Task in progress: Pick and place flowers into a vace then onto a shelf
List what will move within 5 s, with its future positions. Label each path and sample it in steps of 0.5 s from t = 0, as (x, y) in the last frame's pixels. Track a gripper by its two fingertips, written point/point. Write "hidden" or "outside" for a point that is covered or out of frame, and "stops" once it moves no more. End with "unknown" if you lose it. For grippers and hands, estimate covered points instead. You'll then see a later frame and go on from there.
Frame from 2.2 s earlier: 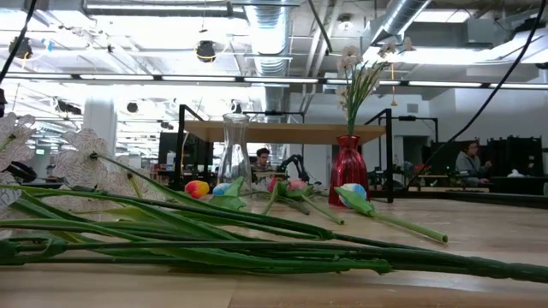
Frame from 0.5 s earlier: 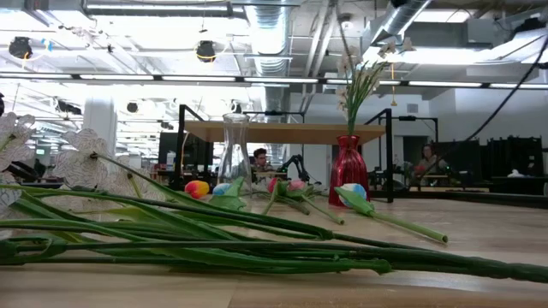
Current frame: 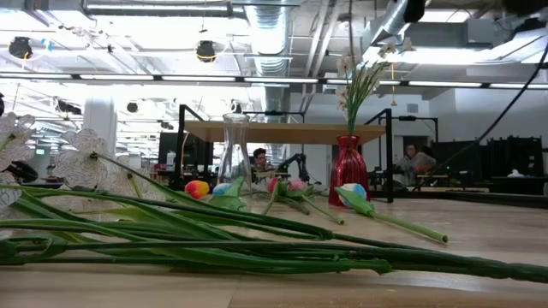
red tulip: (350, 39) (341, 42) (337, 44) (339, 46) (338, 47) (339, 51) (341, 56) (339, 58) (329, 60) (321, 62) (319, 62)
robot's right gripper: outside (335, 22)/(335, 22) (333, 34)/(333, 34) (334, 43)/(336, 43) (333, 46)/(335, 48) (331, 62)/(334, 64) (333, 82)/(336, 84) (332, 89)/(335, 91) (332, 93)/(340, 99) (334, 85)/(342, 92) (350, 56)/(354, 69)

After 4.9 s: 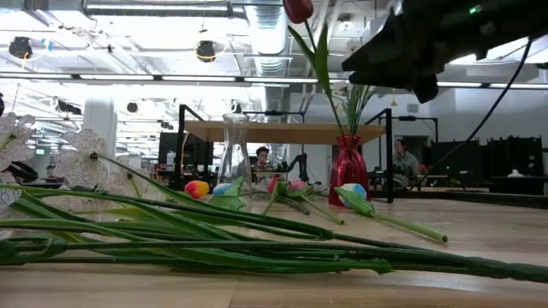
blue and white tulip: (375, 210) (375, 210) (375, 210) (375, 210) (375, 210) (375, 210) (375, 210) (375, 210) (381, 213) (390, 153) (406, 61)
robot's right gripper: (343, 66)/(349, 77) (358, 22)/(360, 41) (368, 40)/(374, 55) (355, 116)/(371, 130) (324, 188)/(343, 196) (375, 177)/(390, 180) (355, 182)/(370, 184) (357, 215)/(377, 215) (373, 229)/(381, 229) (464, 181)/(465, 181) (400, 29)/(400, 29)

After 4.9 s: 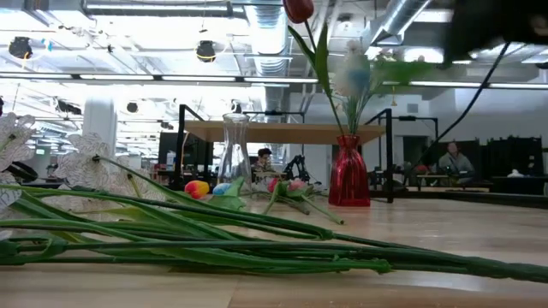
blue and white tulip: (401, 72) (429, 18) (428, 40) (418, 36) (408, 32) (390, 32) (366, 39) (356, 44) (354, 47) (350, 55) (343, 65)
robot's right gripper: (439, 66)/(439, 66) outside (418, 13)/(418, 13) outside outside (392, 2)/(392, 2) (363, 31)/(363, 31) (354, 43)/(354, 43) (353, 46)/(353, 46) (350, 61)/(350, 61) (339, 76)/(339, 76)

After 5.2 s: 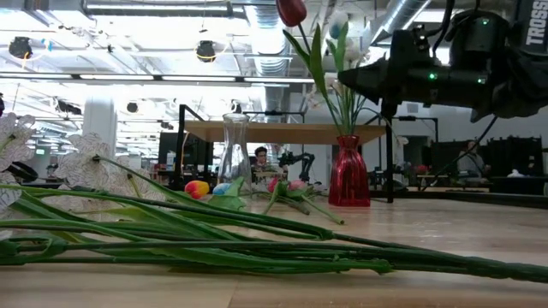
blue and white tulip: (341, 68) (335, 96) (325, 99) stops
robot's right gripper: (339, 75)/(339, 78) (339, 71)/(339, 74) (347, 43)/(346, 47) outside outside outside outside outside outside/(533, 16) outside outside

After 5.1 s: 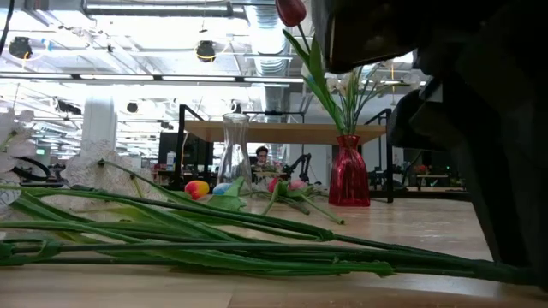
white flower bunch with long green leaves: (193, 227) (181, 232) hidden hidden hidden hidden hidden hidden hidden hidden hidden
robot's right gripper: outside outside (494, 41)/(494, 41) outside outside outside outside outside outside outside outside

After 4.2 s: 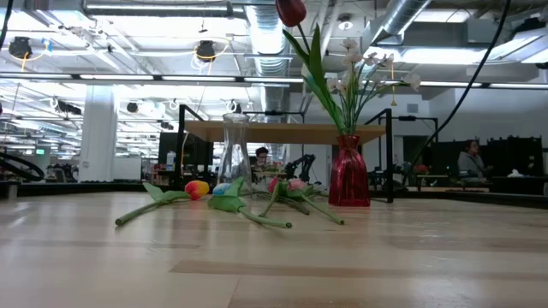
white flower bunch with long green leaves: hidden hidden hidden hidden hidden (224, 30) (223, 42) (222, 54) (219, 62) (218, 74) (216, 77)
robot's left gripper: outside outside outside outside outside (233, 6)/(233, 6) (252, 50)/(252, 50) (243, 77)/(243, 77) (234, 84)/(235, 82) (232, 87)/(237, 80) (228, 112)/(235, 99)

